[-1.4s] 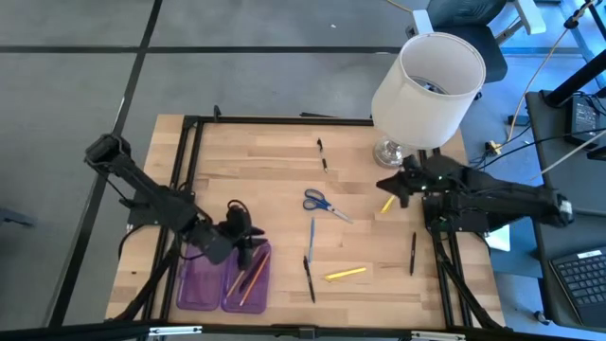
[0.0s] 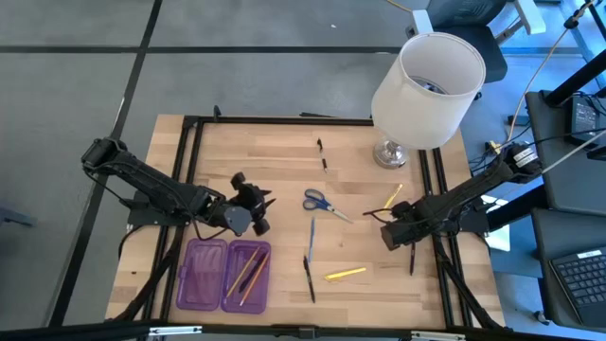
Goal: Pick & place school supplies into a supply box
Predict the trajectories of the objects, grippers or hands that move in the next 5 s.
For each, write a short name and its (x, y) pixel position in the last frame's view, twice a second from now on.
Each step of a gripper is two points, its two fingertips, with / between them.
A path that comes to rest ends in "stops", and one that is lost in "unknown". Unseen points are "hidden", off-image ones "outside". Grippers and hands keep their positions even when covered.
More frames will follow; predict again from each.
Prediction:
dark gray pen: (413, 254) hidden hidden hidden hidden hidden (383, 249) (357, 239) (319, 241) (304, 246) (303, 245)
robot's left gripper: (272, 193)/(276, 199) (274, 203)/(276, 209) (272, 203)/(274, 210) (272, 203)/(274, 210) (272, 203)/(274, 210) (272, 203)/(273, 210) (271, 203)/(272, 210) (275, 212)/(276, 219) (296, 243)/(294, 250) (299, 239)/(297, 251) (302, 237)/(299, 250)
robot's right gripper: (406, 239)/(408, 238) (401, 252)/(411, 250) (407, 265)/(418, 265) (406, 264)/(415, 264) (400, 266)/(406, 266) (402, 266)/(403, 266) (397, 267)/(399, 267) (355, 247)/(356, 246) (314, 245)/(314, 243) (304, 249)/(304, 247) (303, 248)/(304, 246)

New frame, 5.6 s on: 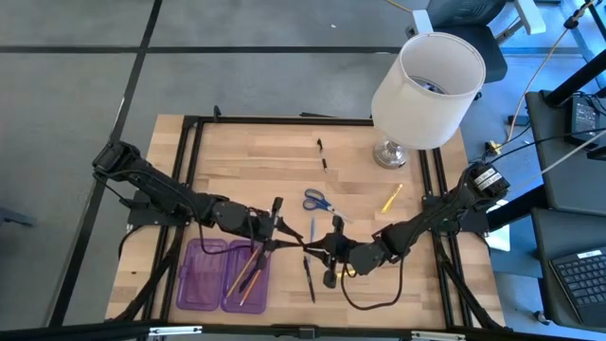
dark gray pen: (303, 245) (302, 245) (271, 254) (244, 275) stops
robot's left gripper: (303, 239)/(302, 245) (302, 242)/(302, 244) (280, 246)/(279, 248) (250, 262)/(251, 262) (245, 269)/(246, 271) (247, 268)/(248, 270) (251, 267)/(253, 271) (282, 264)/(280, 269) (288, 259)/(284, 266) (289, 254)/(285, 265) (296, 257)/(290, 266)
robot's right gripper: (304, 248)/(304, 246) (304, 253)/(305, 248) (321, 257)/(323, 248) (322, 249)/(324, 240) (320, 244)/(323, 235) (320, 244)/(323, 235) (321, 247)/(324, 238) (325, 252)/(327, 243) stops

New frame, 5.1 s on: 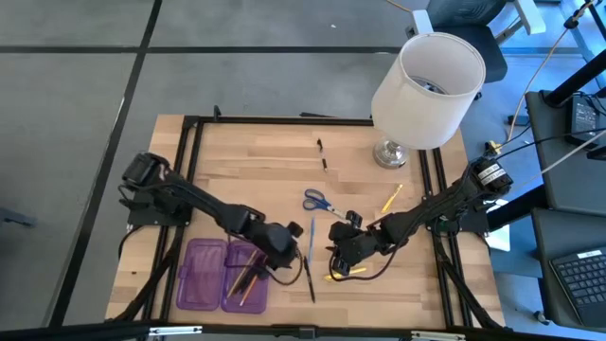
black pen: (309, 278) (309, 278) (311, 278) (311, 277) (309, 275) (304, 270) (272, 253) (259, 256) (251, 263) (244, 268) (244, 264)
robot's left gripper: (299, 259)/(293, 267) (311, 266)/(306, 271) (308, 265)/(304, 269) (301, 264)/(297, 267) (299, 265)/(297, 267) (292, 261)/(291, 263) (257, 253)/(258, 256) (242, 270)/(243, 272) (239, 275)/(241, 277) (237, 276)/(240, 281) (258, 262)/(260, 269)

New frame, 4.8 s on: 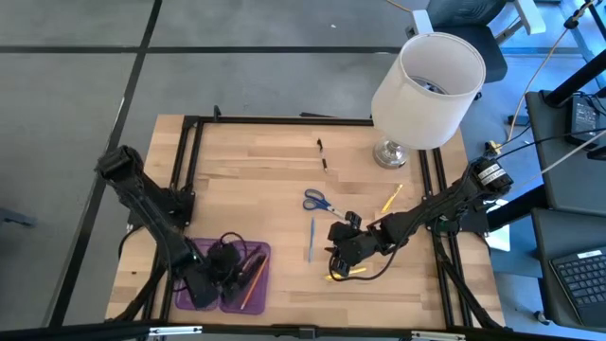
robot's left gripper: (244, 272)/(247, 278) (272, 254)/(271, 262) (281, 236)/(280, 244) (280, 238)/(276, 252) (284, 227)/(281, 241) (287, 220)/(282, 233) (287, 217)/(282, 230) (282, 218)/(277, 230) (279, 218)/(273, 230) stops
robot's right gripper: (325, 248)/(328, 240) (324, 242)/(326, 234) (324, 242)/(326, 234) (324, 242)/(326, 234) (325, 240)/(328, 232) (375, 206)/(384, 204) (383, 201)/(391, 201) (383, 205)/(392, 207) stops

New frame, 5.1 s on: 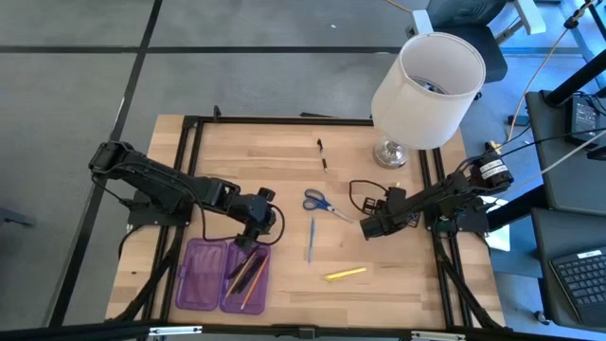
yellow pen: (391, 197) hidden hidden (345, 217) (318, 222) (300, 225) (296, 225) (292, 225) (276, 237) (253, 258) (238, 275)
robot's left gripper: (276, 221)/(270, 233) (276, 221)/(270, 233) (267, 220)/(262, 232) (282, 225)/(278, 238) (298, 221)/(294, 234) (299, 219)/(295, 233) (298, 220)/(295, 230) (297, 225)/(296, 226) (288, 226)/(287, 227) (257, 251)/(257, 252) (247, 269)/(247, 270)
robot's right gripper: (385, 207)/(392, 209) (388, 207)/(391, 208) (374, 213)/(378, 213) (342, 217)/(345, 215) (323, 230)/(325, 227) (306, 236)/(307, 232) (304, 233)/(306, 229) (304, 236)/(305, 232) (304, 248)/(308, 233) (309, 240)/(313, 226) (308, 230)/(313, 217)

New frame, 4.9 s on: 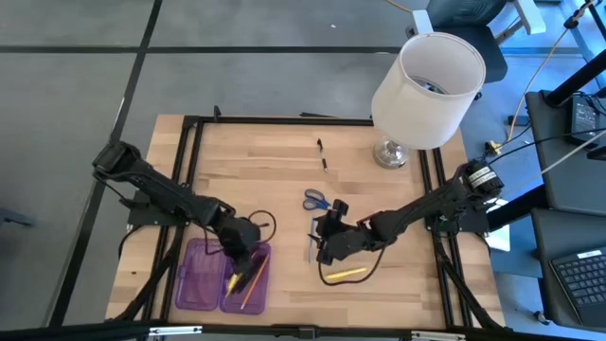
yellow highlighter: (346, 274) (346, 274) (346, 274) (346, 274) (346, 274) (346, 274) hidden hidden (320, 249) (300, 249) (292, 246)
robot's left gripper: (247, 266)/(247, 267) (250, 270)/(251, 272) (250, 270)/(251, 274) (265, 246)/(264, 251) (266, 243)/(265, 248) (270, 234)/(270, 240) (271, 233)/(271, 238) (275, 226)/(274, 232) (280, 230)/(278, 236) (275, 233)/(273, 239) (273, 240)/(268, 250)
robot's right gripper: (309, 233)/(313, 220) (308, 226)/(313, 213) (308, 232)/(313, 220) (319, 263)/(320, 250) (330, 280)/(330, 269) (336, 278)/(335, 269) (335, 273)/(335, 271) (329, 269)/(329, 267) (312, 245)/(312, 242) (288, 244)/(289, 241) (279, 244)/(280, 241)

